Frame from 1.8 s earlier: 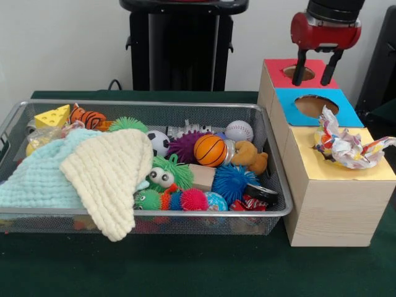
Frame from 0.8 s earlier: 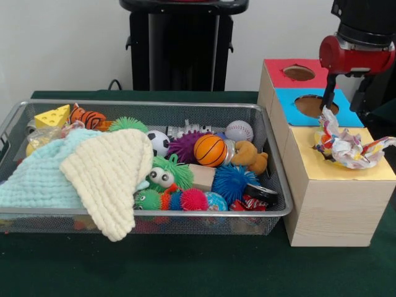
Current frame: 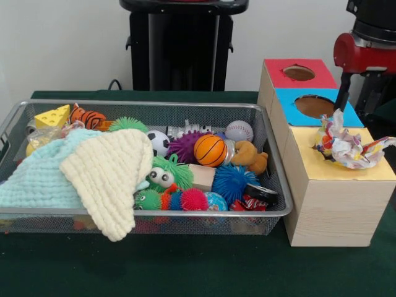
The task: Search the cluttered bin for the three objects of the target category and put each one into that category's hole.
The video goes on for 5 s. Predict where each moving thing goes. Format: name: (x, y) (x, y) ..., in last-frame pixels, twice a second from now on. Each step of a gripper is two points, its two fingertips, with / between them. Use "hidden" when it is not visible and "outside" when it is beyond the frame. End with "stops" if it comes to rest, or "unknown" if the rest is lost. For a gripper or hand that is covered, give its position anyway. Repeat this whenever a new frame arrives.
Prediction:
crumpled colorful paper: (350, 145) (350, 145) (350, 145) (350, 145) (350, 145) (350, 145) (351, 147) (350, 150) (345, 153) (330, 155) (335, 147)
gripper: (361, 111)/(340, 112) (371, 109)/(348, 109) (370, 121)/(348, 121) (365, 136)/(348, 136) (353, 139)/(353, 139) (355, 139)/(355, 139) (365, 149)/(365, 149) (364, 163)/(364, 163) (355, 166)/(355, 166) (331, 166)/(331, 166) (324, 152)/(324, 152)

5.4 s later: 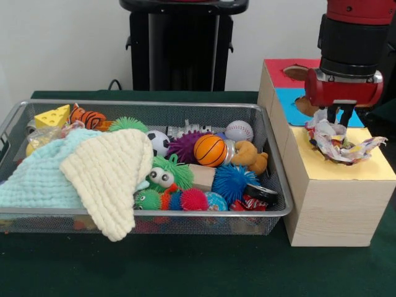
crumpled colorful paper: (340, 140) (341, 142) (341, 147) (341, 150) (342, 151) (342, 149) (341, 146) (339, 143) stops
gripper: (330, 143)/(330, 143) (329, 151)/(329, 151) (326, 171)/(326, 171) (328, 181)/(328, 181) (329, 181)/(329, 181) (328, 177)/(328, 177) (330, 164)/(330, 164) (332, 151)/(332, 151) (332, 148)/(332, 148) (332, 148)/(332, 148) (334, 144)/(334, 144)

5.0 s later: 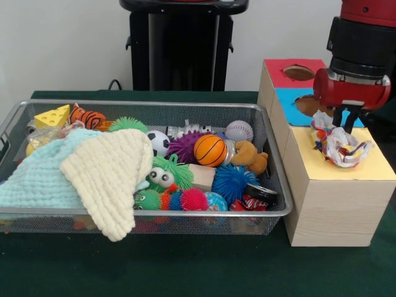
gripper: (334, 146)/(334, 146) (339, 125)/(339, 125) (338, 121)/(338, 121) (341, 128)/(341, 128) (346, 134)/(346, 134) (363, 141)/(363, 141) (366, 152)/(366, 152) (355, 150)/(355, 150) (326, 129)/(326, 129) (319, 135)/(319, 135) (327, 140)/(327, 140)

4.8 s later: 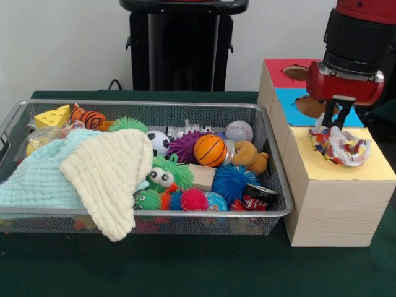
crumpled colorful paper: (340, 143) (342, 144) (343, 146) (344, 150) (346, 153) (346, 155) (343, 153) stops
gripper: (324, 138)/(324, 138) (331, 140)/(331, 140) (336, 144)/(336, 144) (335, 162)/(335, 162) (336, 180)/(336, 180) (338, 189)/(338, 189) (332, 182)/(332, 182) (326, 159)/(326, 159) (331, 131)/(331, 131) (336, 119)/(336, 119) (353, 138)/(353, 138)

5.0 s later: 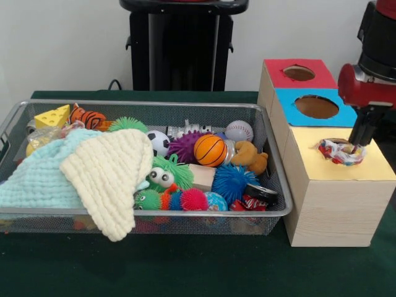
crumpled colorful paper: (342, 152) (342, 153) (339, 153) (339, 152) (339, 152) (340, 153) (341, 153) (338, 155) (338, 160) hidden hidden
gripper: (353, 138)/(353, 138) (364, 164)/(364, 164) (355, 162)/(355, 162) (327, 157)/(327, 157) (325, 158)/(325, 158) (327, 160)/(327, 160) (328, 160)/(328, 160) (343, 167)/(343, 167) (332, 176)/(332, 176) (333, 191)/(333, 191) (330, 193)/(330, 193)

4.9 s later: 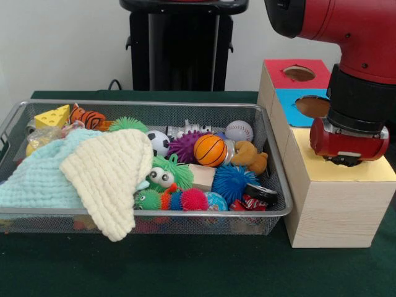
gripper: (331, 193)/(331, 193) (328, 193)/(328, 193) (324, 190)/(324, 190) (326, 164)/(326, 164) (354, 123)/(354, 123) (373, 106)/(373, 106) (361, 110)/(361, 110) (340, 127)/(340, 127) (330, 143)/(330, 143) (327, 148)/(327, 148) (322, 131)/(322, 131)

